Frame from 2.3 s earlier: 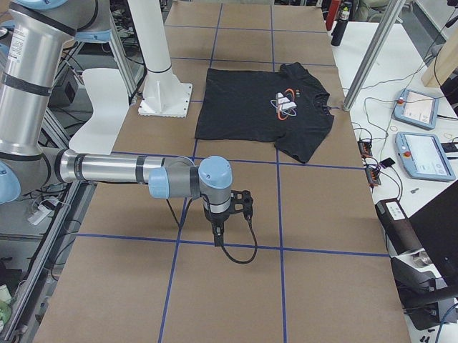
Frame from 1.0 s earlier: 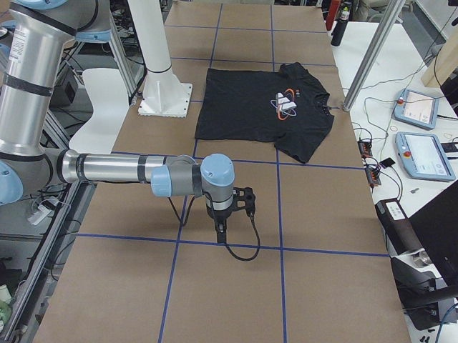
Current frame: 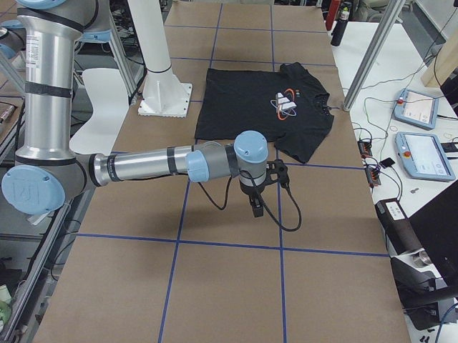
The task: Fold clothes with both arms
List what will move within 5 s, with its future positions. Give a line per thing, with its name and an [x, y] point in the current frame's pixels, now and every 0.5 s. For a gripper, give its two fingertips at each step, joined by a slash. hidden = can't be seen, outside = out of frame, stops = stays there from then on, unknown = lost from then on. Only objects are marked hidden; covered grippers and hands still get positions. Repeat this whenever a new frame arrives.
robot's left gripper: outside outside [288, 12]/[283, 17] [291, 16]/[286, 22] stops
robot's right gripper: [250, 190]/[256, 213] [267, 173]/[275, 194] [292, 155]/[298, 173] [300, 152]/[304, 169] [300, 155]/[303, 170] [303, 155]/[305, 169] [302, 157]/[304, 168] [303, 158]/[304, 164] [305, 159]/[305, 162] [308, 155]/[308, 155] [310, 129]/[310, 129]

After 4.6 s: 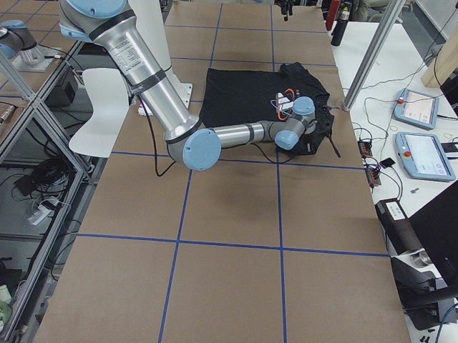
robot's left gripper: [291, 17]/[286, 22] [291, 17]/[286, 22] [291, 17]/[286, 22] [291, 17]/[286, 23] [295, 20]/[291, 26] [300, 35]/[299, 41] [299, 53]/[299, 60] [299, 57]/[300, 64] [300, 60]/[300, 65] stops
robot's right gripper: [309, 150]/[309, 150] [308, 124]/[308, 125] [300, 113]/[300, 114] [296, 113]/[296, 113] [296, 111]/[296, 118] [298, 110]/[300, 123] [298, 124]/[303, 138] stops

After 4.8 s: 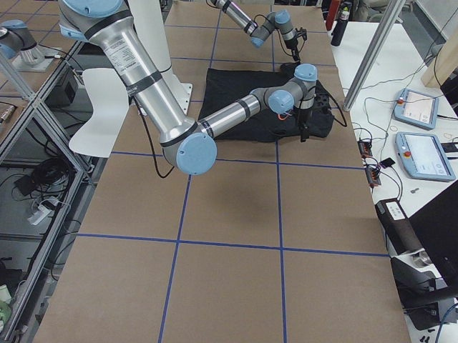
robot's left gripper: [299, 62]/[299, 65] [298, 64]/[298, 65] [299, 63]/[299, 63] [301, 63]/[301, 63] [300, 77]/[300, 77] [302, 83]/[302, 83] [300, 80]/[302, 83] [286, 63]/[288, 68] [267, 47]/[266, 52] [245, 45]/[243, 49] [224, 54]/[222, 58]
robot's right gripper: [298, 127]/[303, 141] [298, 127]/[303, 141] [298, 126]/[303, 140] [298, 126]/[303, 140] [297, 126]/[302, 140] [297, 126]/[301, 140] [296, 126]/[301, 140] [292, 118]/[296, 132] [263, 114]/[264, 129] [227, 116]/[225, 130] [205, 119]/[202, 133]

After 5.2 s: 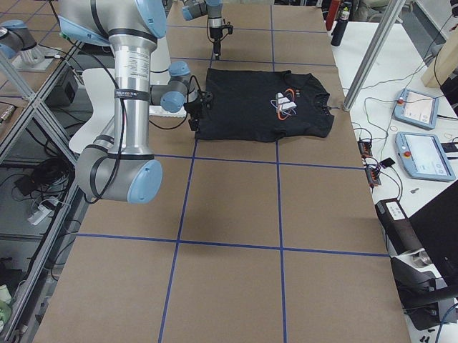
robot's left gripper: [220, 57]/[218, 61] [214, 65]/[212, 69] [213, 68]/[212, 72] stops
robot's right gripper: [202, 119]/[199, 133] [201, 119]/[198, 133] [201, 119]/[198, 132] [201, 119]/[198, 132] [201, 119]/[198, 132] [202, 122]/[199, 135] [203, 126]/[200, 139] [200, 131]/[198, 141] [198, 132]/[197, 141] stops

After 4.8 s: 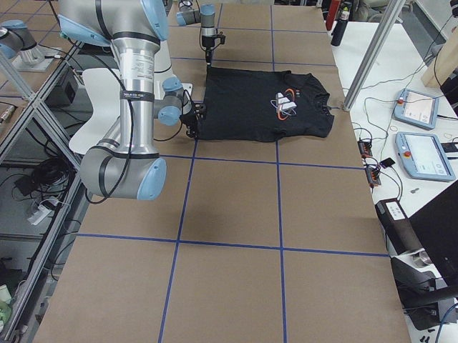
black printed T-shirt: [265, 106] [265, 106] [265, 106] [263, 104] [260, 102] [253, 100] [241, 96] [237, 95] [244, 97] [252, 100] [256, 101]
robot's left gripper: [210, 70]/[209, 70] [210, 70]/[210, 70] [210, 70]/[210, 70] [210, 70]/[210, 70] [206, 64]/[206, 64] [201, 43]/[201, 43] [196, 34]/[196, 34] [198, 33]/[197, 33] [225, 43]/[225, 43] [250, 37]/[250, 37] [266, 41]/[266, 41]
robot's right gripper: [198, 134]/[197, 139] [198, 135]/[198, 137] [198, 135]/[198, 139] [198, 137]/[198, 137] [201, 128]/[201, 128] [195, 108]/[195, 108] [173, 84]/[173, 84] [178, 88]/[178, 88] [214, 103]/[214, 103] [245, 101]/[245, 101] [265, 102]/[265, 102]

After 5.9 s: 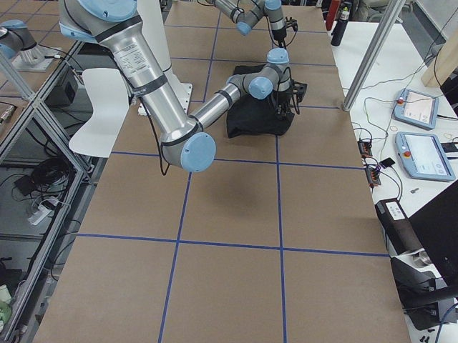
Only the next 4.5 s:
robot's left gripper: [284, 58]/[284, 58] [283, 67]/[283, 67] [282, 67]/[282, 67] [283, 65]/[283, 65] [284, 63]/[284, 67] [276, 55]/[275, 61] [260, 52]/[257, 57] [243, 65]/[240, 68] [241, 69]/[239, 73] [241, 71]/[239, 73]
robot's right gripper: [285, 117]/[285, 117] [285, 129]/[285, 129] [285, 130]/[285, 130] [287, 130]/[286, 131] [286, 131]/[286, 132] [288, 123]/[286, 134] stops

